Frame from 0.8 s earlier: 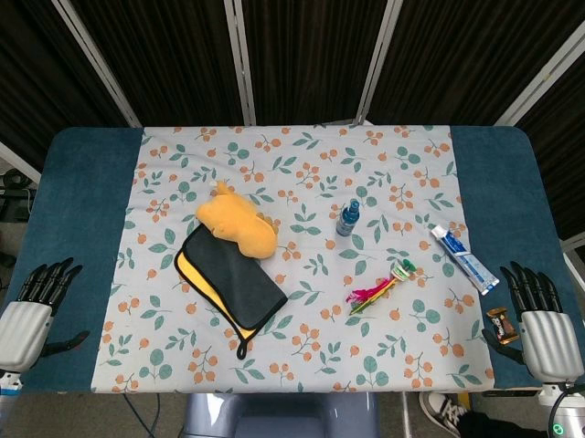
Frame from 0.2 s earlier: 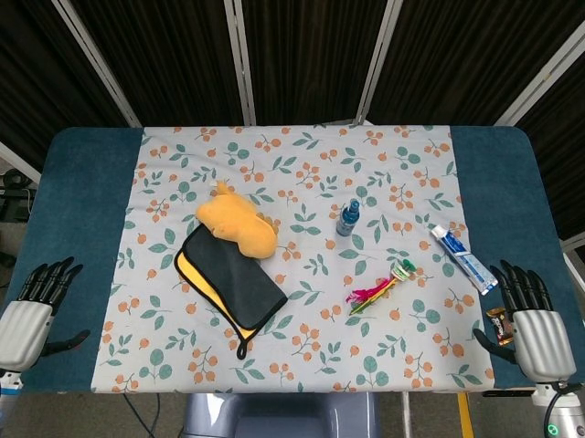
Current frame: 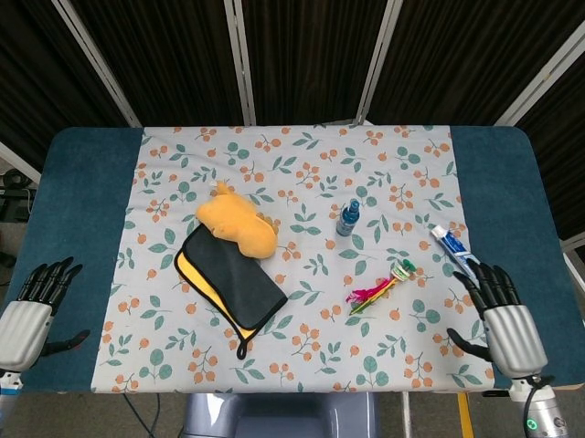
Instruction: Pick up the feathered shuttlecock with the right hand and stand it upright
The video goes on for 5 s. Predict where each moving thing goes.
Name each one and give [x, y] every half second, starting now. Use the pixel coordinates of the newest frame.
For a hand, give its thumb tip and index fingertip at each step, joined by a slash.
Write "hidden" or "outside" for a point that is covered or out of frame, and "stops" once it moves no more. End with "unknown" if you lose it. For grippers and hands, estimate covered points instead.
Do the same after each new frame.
colorful feathered shuttlecock: [382, 286] [382, 286] [382, 286] [382, 286] [382, 286] [381, 286] [381, 286] [380, 286] [378, 286] [374, 283] [378, 274]
right robot hand: [448, 329]/[454, 273] [392, 321]/[391, 283] [359, 312]/[357, 290] [353, 305]/[353, 292] [353, 303]/[354, 295] [353, 303]/[356, 297] [355, 303]/[357, 299] [359, 305]/[358, 300] [358, 301]/[357, 296] [368, 281]/[366, 275] [388, 261]/[388, 254]

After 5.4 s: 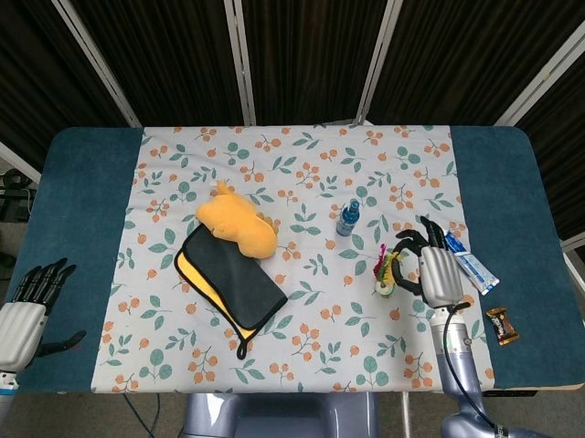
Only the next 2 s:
colorful feathered shuttlecock: [385, 273] [396, 272] [414, 273] [423, 274] [423, 274]
right robot hand: [395, 260]/[395, 254] [405, 258]/[406, 252] [426, 264]/[430, 250] [447, 273]/[463, 228] [470, 283]/[490, 233]

